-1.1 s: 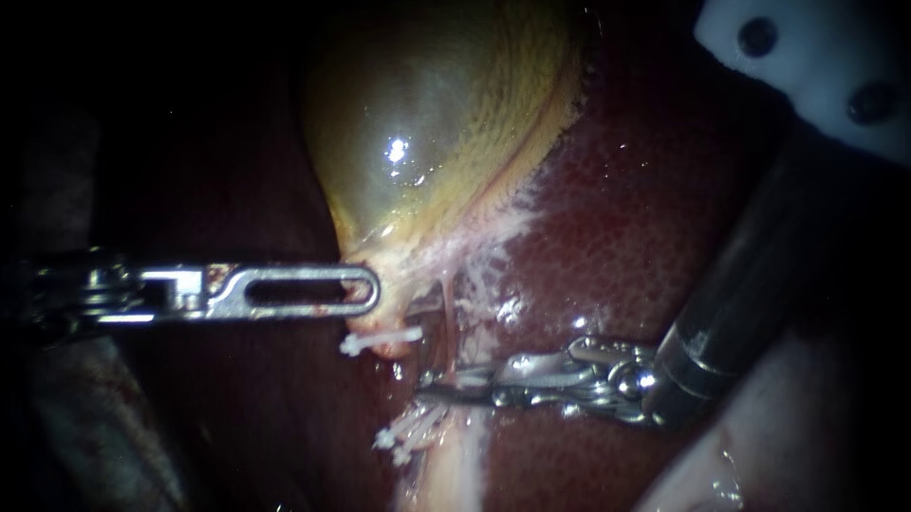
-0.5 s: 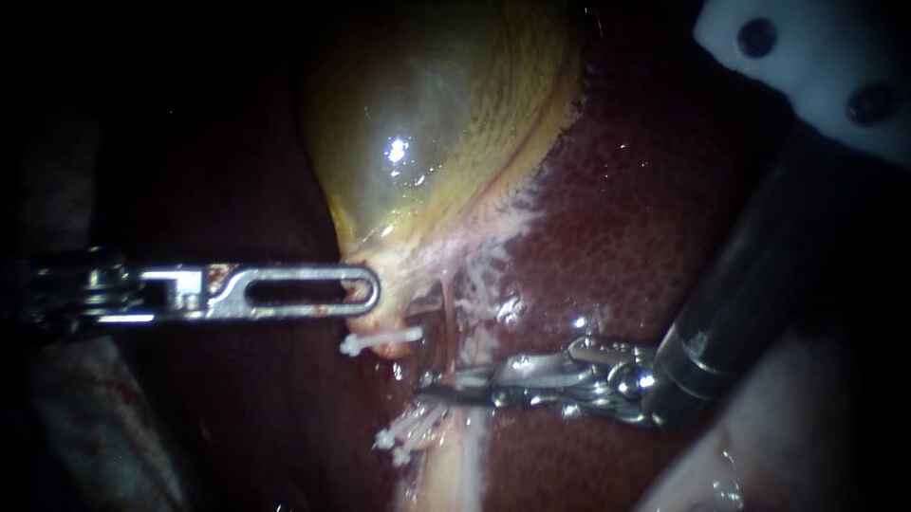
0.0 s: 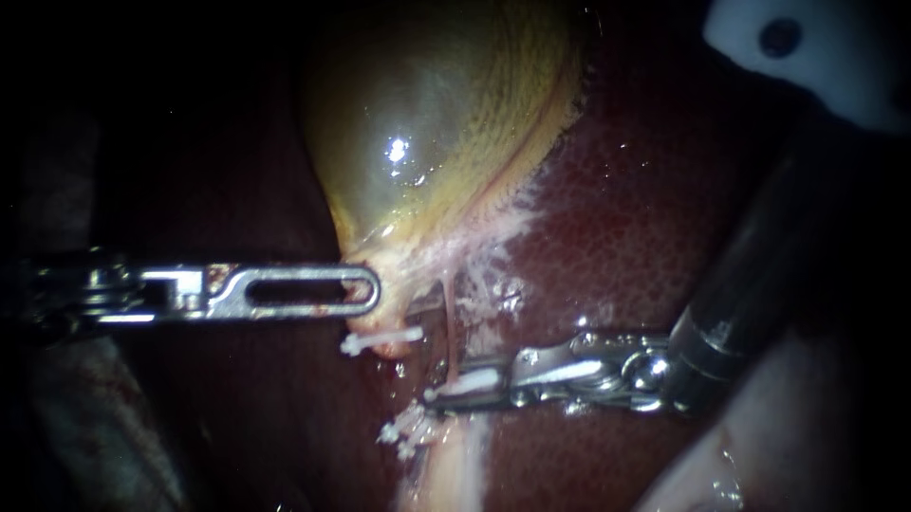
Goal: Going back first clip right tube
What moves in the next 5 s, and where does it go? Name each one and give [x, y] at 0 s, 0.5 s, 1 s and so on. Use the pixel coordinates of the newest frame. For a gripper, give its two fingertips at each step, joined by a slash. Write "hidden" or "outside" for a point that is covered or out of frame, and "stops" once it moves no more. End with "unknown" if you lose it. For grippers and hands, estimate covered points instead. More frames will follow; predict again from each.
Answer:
white surgical clip: [463, 384] [467, 371] [472, 364] [465, 367] [457, 373] [446, 376] [440, 375] [454, 371] [455, 382] stops
right gripper: [431, 375]/[426, 402] [443, 343]/[431, 397] [444, 334]/[437, 391] [438, 335]/[430, 394] [431, 338]/[422, 399] [423, 339]/[414, 404] [421, 338]/[410, 406] [431, 332]/[423, 401] [430, 345]/[421, 408] [431, 350]/[419, 405] [464, 334]/[450, 397]

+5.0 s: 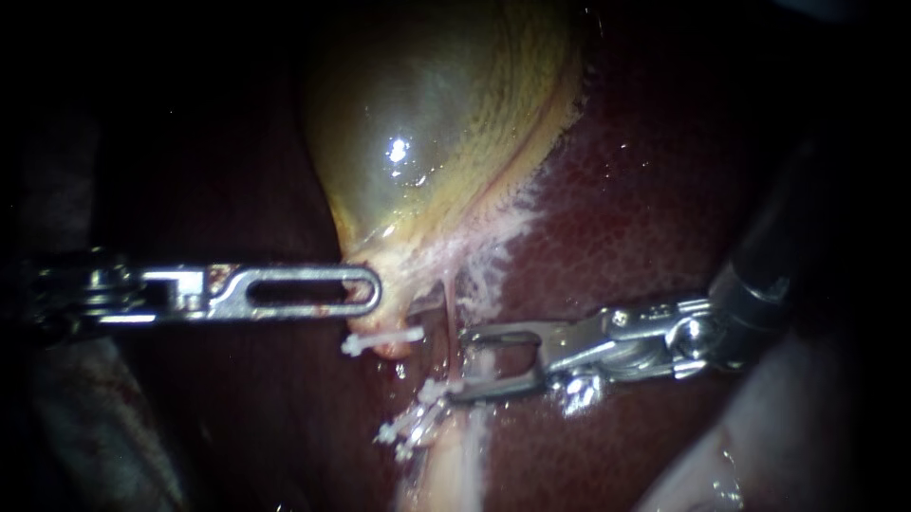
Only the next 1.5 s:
thin pink tube: [454, 347] [454, 347] [463, 346] [475, 345]
left gripper: [382, 289]/[376, 282] [382, 289]/[376, 282] [397, 293]/[391, 286] [424, 297]/[418, 290]
right gripper: [464, 334]/[450, 397] [510, 289]/[498, 357] [545, 260]/[530, 334] [551, 253]/[534, 329]

